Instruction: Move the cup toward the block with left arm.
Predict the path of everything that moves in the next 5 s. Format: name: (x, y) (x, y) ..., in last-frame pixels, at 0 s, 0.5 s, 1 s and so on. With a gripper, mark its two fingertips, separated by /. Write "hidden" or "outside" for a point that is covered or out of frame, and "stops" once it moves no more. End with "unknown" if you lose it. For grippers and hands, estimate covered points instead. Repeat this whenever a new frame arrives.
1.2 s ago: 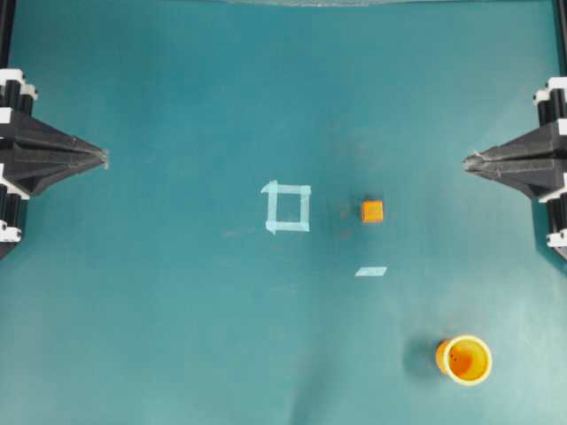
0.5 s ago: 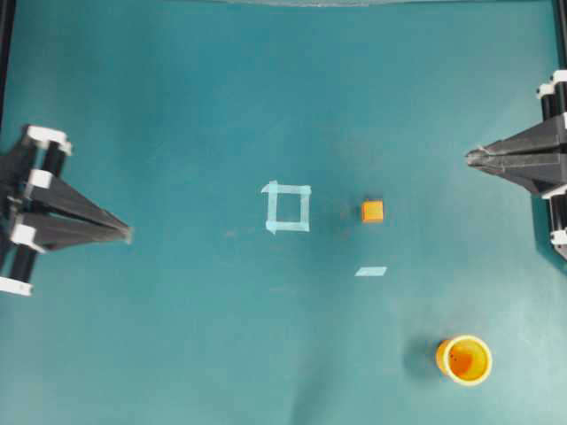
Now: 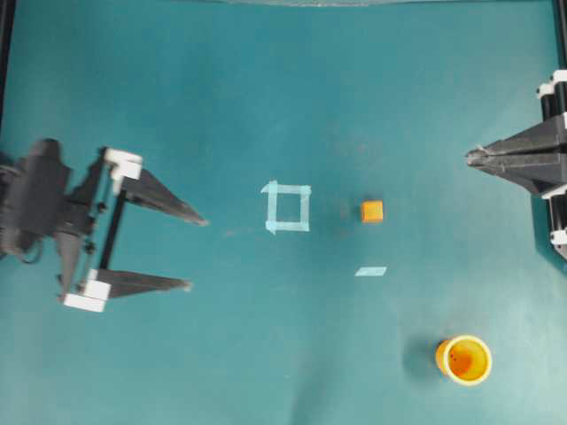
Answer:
orange cup: (464, 359) (464, 359) (464, 359) (464, 359) (464, 359) (466, 364) (468, 368) (473, 331) (463, 256) (436, 212) (404, 188)
left gripper: (208, 222)/(191, 285) (295, 259)/(279, 320) (373, 292)/(363, 348) (425, 325)/(417, 377) (451, 339)/(441, 385) (467, 343)/(458, 389) (477, 348)/(469, 395) (478, 309)/(470, 356) (465, 234)/(460, 282) (438, 190)/(437, 238) (408, 168)/(411, 216)
right gripper: (466, 155)/(466, 162) (466, 155)/(466, 162) (463, 156)/(463, 163) (461, 157)/(461, 163) (458, 159)/(458, 165) (456, 160)/(456, 167) (454, 162)/(454, 168) (453, 163)/(453, 169) stops

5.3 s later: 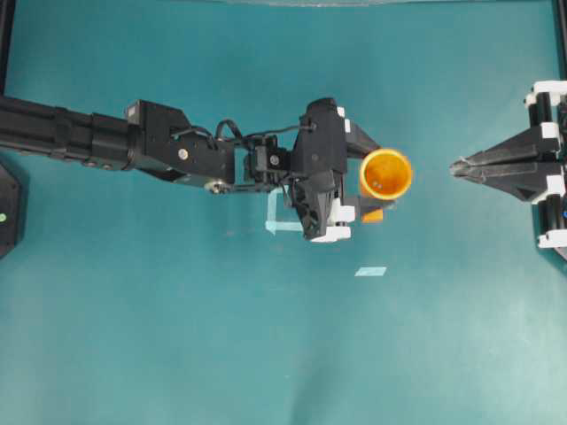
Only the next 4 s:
orange cup: (385, 174) (387, 181) (388, 188) stops
left gripper: (391, 155)/(395, 204) (392, 161)/(396, 210) (392, 167)/(397, 217) stops

